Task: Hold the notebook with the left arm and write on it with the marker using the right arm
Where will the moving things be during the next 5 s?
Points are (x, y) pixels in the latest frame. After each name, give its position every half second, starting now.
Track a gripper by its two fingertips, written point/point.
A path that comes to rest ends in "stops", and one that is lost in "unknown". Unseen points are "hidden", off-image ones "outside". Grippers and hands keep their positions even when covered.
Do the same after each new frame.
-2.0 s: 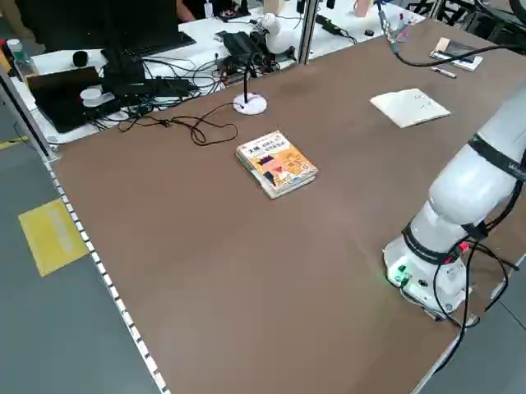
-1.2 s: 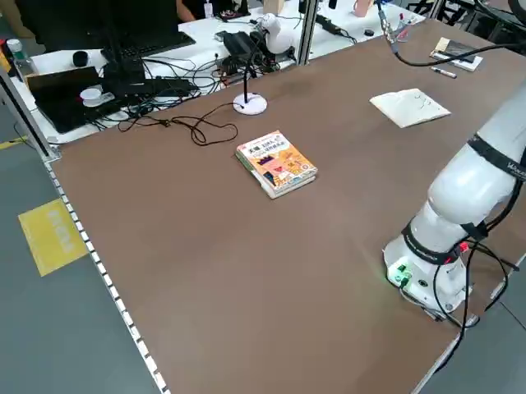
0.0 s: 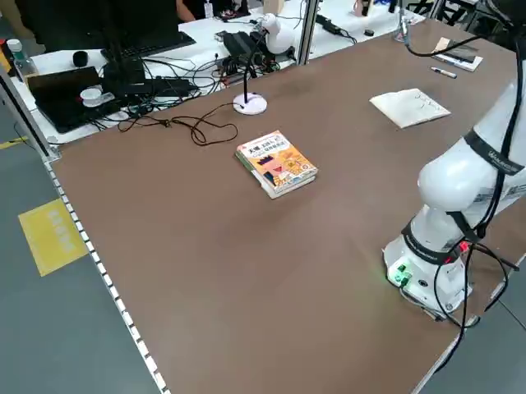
left gripper: outside outside outside (423, 60)/(440, 53) (418, 74)/(434, 68) (410, 87)/(426, 81) (403, 92)/(419, 86) (396, 97)/(412, 91) (388, 101)/(403, 94) (378, 103)/(393, 96) (377, 105)/(392, 98)

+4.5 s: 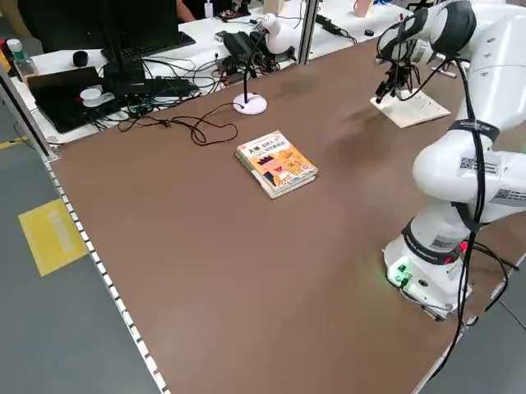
left gripper: (378, 103)/(393, 96) (377, 105)/(392, 98) (377, 107)/(392, 101) (375, 109)/(390, 103) (374, 111)/(389, 105) stops

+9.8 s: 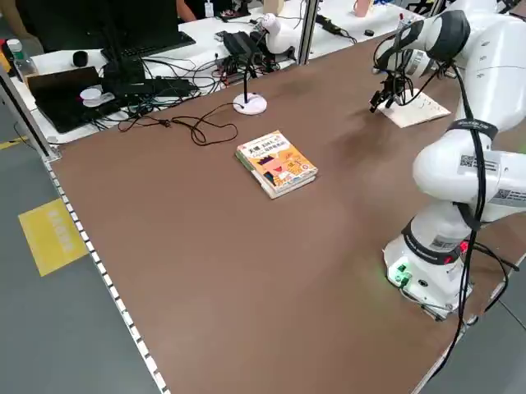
right gripper: outside outside outside outside outside outside outside (422, 22)/(420, 19) (425, 36)/(423, 33) (428, 50)/(425, 46) (431, 66)/(429, 63)

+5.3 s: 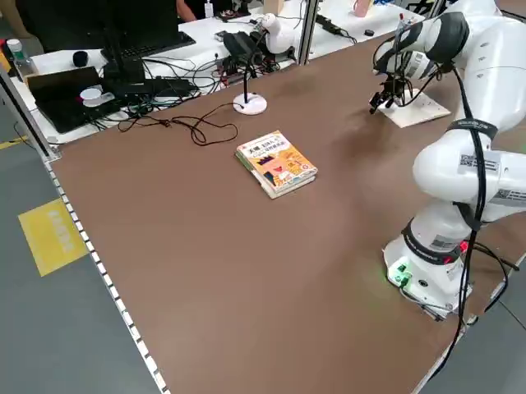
marker pen: (436, 72) (439, 81) (442, 88) (444, 91) (447, 94) (449, 96) (448, 97) (448, 99) (447, 101) stops
right gripper: (433, 76)/(431, 73) (435, 86)/(433, 82) (438, 92)/(435, 89) (440, 95)/(438, 92) (443, 98)/(441, 95) (444, 101)/(442, 97) (444, 102)/(441, 98) (444, 103)/(441, 100) stops

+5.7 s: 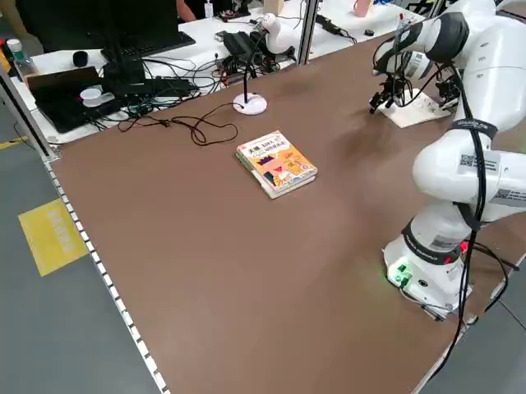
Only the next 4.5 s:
right gripper: (444, 108)/(441, 105) (442, 108)/(439, 105) (440, 108)/(438, 105) (437, 106)/(435, 103) stops

